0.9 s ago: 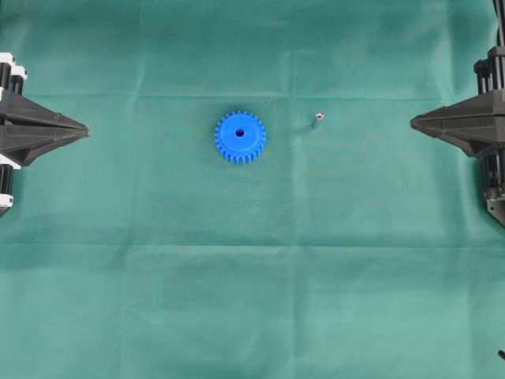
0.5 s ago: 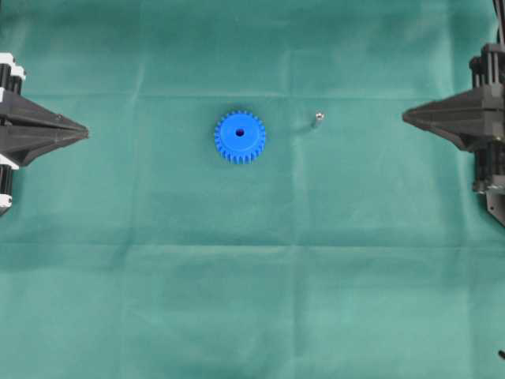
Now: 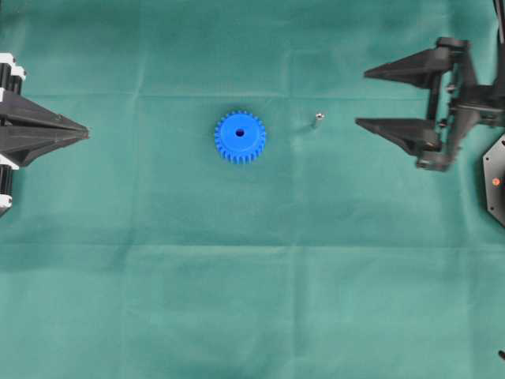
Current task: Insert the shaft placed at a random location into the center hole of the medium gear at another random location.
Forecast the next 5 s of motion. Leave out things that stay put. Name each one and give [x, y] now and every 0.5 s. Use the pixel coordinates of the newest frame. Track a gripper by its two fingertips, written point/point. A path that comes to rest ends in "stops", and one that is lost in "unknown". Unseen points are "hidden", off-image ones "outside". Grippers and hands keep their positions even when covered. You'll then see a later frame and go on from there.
small metal shaft: [318, 121] [318, 121] [318, 121] [318, 119] [317, 116] [316, 107] [310, 102] [266, 112] [243, 111] [239, 116] [237, 119]
robot's right gripper: [353, 121]/[360, 72] [320, 126]/[329, 87] [305, 133]/[314, 97] [310, 118]/[312, 112] [310, 116]/[311, 109] [313, 100]/[315, 93] [300, 102]/[302, 95] [251, 113]/[253, 106] [230, 111]/[232, 104] [228, 115]/[229, 108] [225, 122]/[226, 116]

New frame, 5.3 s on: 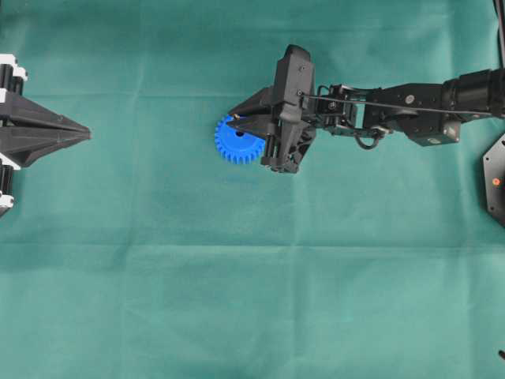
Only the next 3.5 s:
small metal shaft: [236, 121] [241, 117] [240, 126] [240, 128] [240, 131] stops
robot's right gripper: [225, 122]/[227, 115] [229, 117]/[230, 110] [228, 126]/[229, 119] [230, 128]/[231, 121] [230, 132]/[231, 126] [229, 133]/[230, 126] [226, 152]/[233, 111] [226, 139]/[234, 94]

